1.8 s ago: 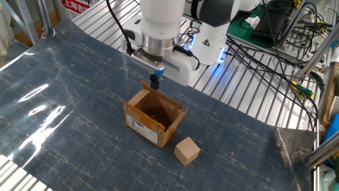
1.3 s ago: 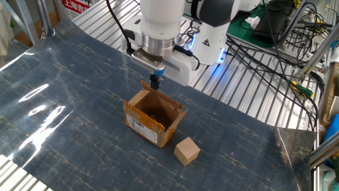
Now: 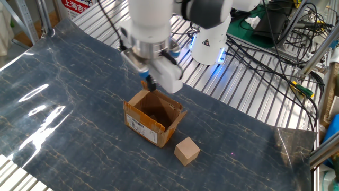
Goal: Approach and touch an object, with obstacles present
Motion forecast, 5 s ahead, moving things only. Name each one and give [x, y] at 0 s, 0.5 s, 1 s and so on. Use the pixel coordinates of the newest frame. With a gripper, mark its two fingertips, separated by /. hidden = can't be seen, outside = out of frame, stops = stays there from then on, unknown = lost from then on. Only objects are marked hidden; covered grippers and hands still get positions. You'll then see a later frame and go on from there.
gripper: [150, 90]/[150, 90] [130, 96]/[130, 96] [126, 96]/[126, 96] [126, 96]/[126, 96] [127, 96]/[127, 96] [146, 99]/[146, 99] [164, 100]/[164, 100] [192, 103]/[192, 103] [212, 106]/[212, 106] [217, 113]/[217, 113] [217, 113]/[217, 113]

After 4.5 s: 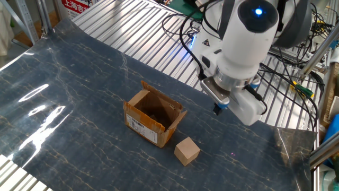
gripper: [217, 113]/[217, 113] [217, 113]/[217, 113] [217, 113]/[217, 113] [218, 113]/[218, 113] [215, 117]/[215, 117] [209, 123]/[209, 123] [210, 130]/[210, 130] [210, 135]/[210, 135] [207, 139]/[207, 139] [203, 143]/[203, 143] [200, 145]/[200, 145]

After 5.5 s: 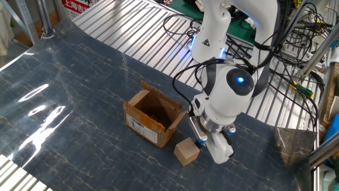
gripper: [197, 147]/[197, 147] [196, 149]/[196, 149] [195, 149]/[195, 149] [196, 147]/[196, 147] [199, 142]/[199, 142] [203, 133]/[203, 133] [202, 123]/[202, 123] [191, 118]/[191, 118] [180, 115]/[180, 115] [168, 113]/[168, 113] [165, 113]/[165, 113]

